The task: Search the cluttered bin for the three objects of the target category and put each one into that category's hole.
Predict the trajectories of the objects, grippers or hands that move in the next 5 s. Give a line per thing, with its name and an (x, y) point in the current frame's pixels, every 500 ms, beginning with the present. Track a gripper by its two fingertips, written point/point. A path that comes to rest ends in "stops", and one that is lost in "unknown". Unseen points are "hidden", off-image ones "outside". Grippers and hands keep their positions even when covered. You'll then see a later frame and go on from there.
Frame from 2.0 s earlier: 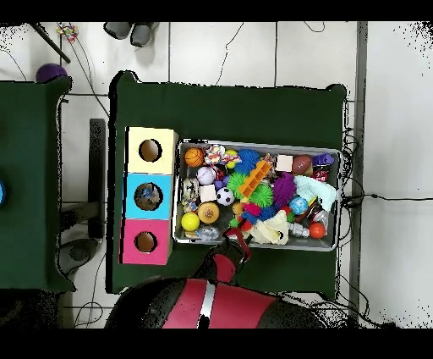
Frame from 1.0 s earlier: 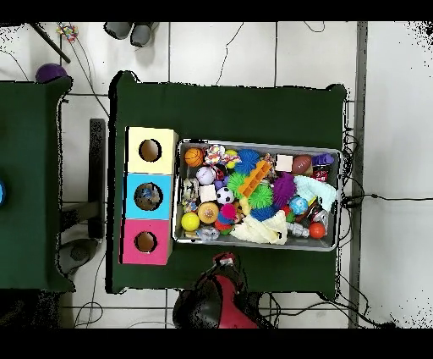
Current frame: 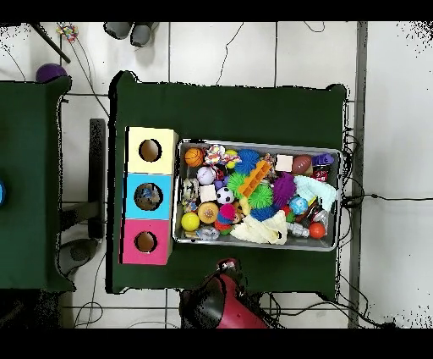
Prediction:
robot gripper: (223, 259)/(234, 261) (220, 249)/(233, 260) (214, 245)/(227, 258) (209, 244)/(223, 256) (203, 244)/(218, 256) (210, 237)/(225, 250) (232, 221)/(247, 234) (241, 207)/(255, 220) (237, 198)/(251, 212) (231, 193)/(246, 206) (227, 193)/(241, 206)

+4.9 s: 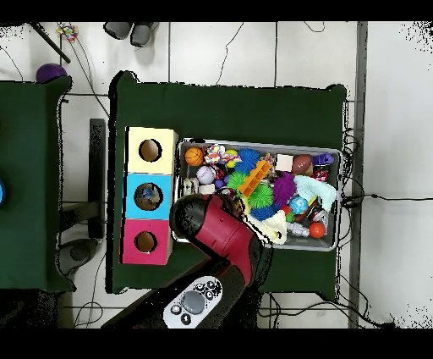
robot gripper: (230, 192)/(245, 205) (218, 195)/(233, 209) (203, 202)/(217, 217) (202, 209)/(216, 224) (215, 218)/(228, 232) (212, 221)/(225, 234) (206, 219)/(219, 232) (207, 221)/(218, 231) (208, 222)/(218, 231) (203, 215)/(215, 228) (202, 214)/(214, 228)

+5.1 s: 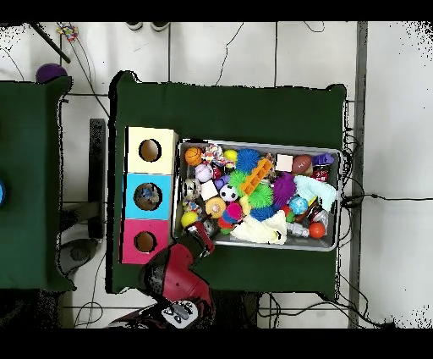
grey toy in clear wrapper: (206, 225) (206, 225) (203, 224) (203, 224) (202, 224) (200, 223) (197, 225) stops
robot gripper: (202, 214)/(214, 228) (203, 213)/(214, 227) (201, 212)/(208, 217) (201, 213)/(208, 217) (201, 213)/(207, 217) (196, 216)/(203, 220) (189, 223)/(199, 229) (180, 235)/(196, 244) (180, 250)/(192, 254) (182, 259)/(192, 262) (190, 266)/(204, 272)

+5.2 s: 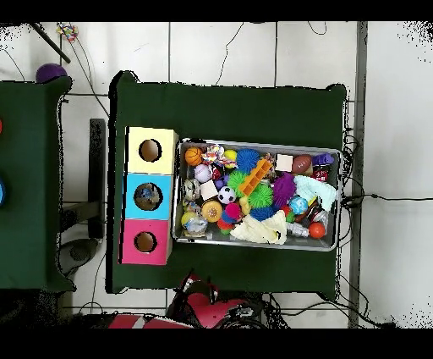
robot gripper: (194, 269)/(209, 276) (191, 267)/(209, 276) (193, 263)/(210, 274) (194, 256)/(211, 266) (190, 247)/(207, 256) (189, 244)/(206, 253) (188, 243)/(205, 252) (182, 242)/(201, 249) (175, 240)/(195, 245) (179, 225)/(199, 229) (186, 211)/(206, 214)

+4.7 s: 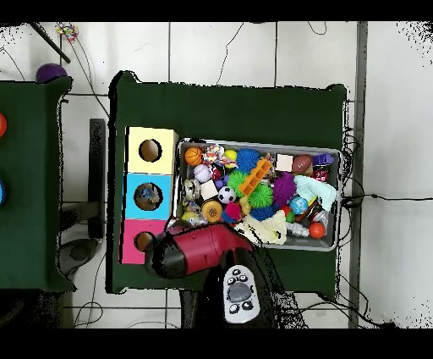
multicoloured spiky toy: (229, 217) (229, 217) hidden hidden hidden hidden (229, 217) (230, 217) (230, 217) (236, 216) (239, 216)
grey toy in clear wrapper: (196, 226) hidden hidden hidden hidden hidden hidden (212, 229) (213, 230) (223, 233) (231, 235)
robot gripper: (182, 219)/(202, 223) (189, 205)/(209, 209) (190, 202)/(210, 205) (191, 199)/(210, 202) (191, 199)/(211, 202) (191, 202)/(210, 205) (187, 212)/(206, 215) (188, 222)/(208, 224) (190, 230)/(209, 232) (196, 233)/(216, 234) (204, 231)/(223, 231)

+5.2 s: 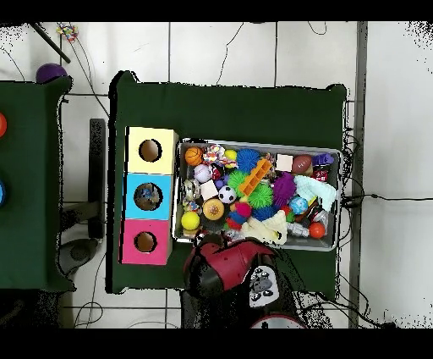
grey toy in clear wrapper: (232, 236) (233, 236) (212, 233) (212, 233) (211, 233) (210, 231) (210, 231) (213, 231) (216, 231) stops
robot gripper: (206, 230)/(225, 230) (210, 228)/(229, 228) (218, 227)/(237, 227) (222, 228)/(242, 228) (214, 230)/(234, 230) (197, 235)/(217, 236) (186, 237)/(206, 237) (189, 236)/(210, 237) (197, 235)/(216, 236) stops

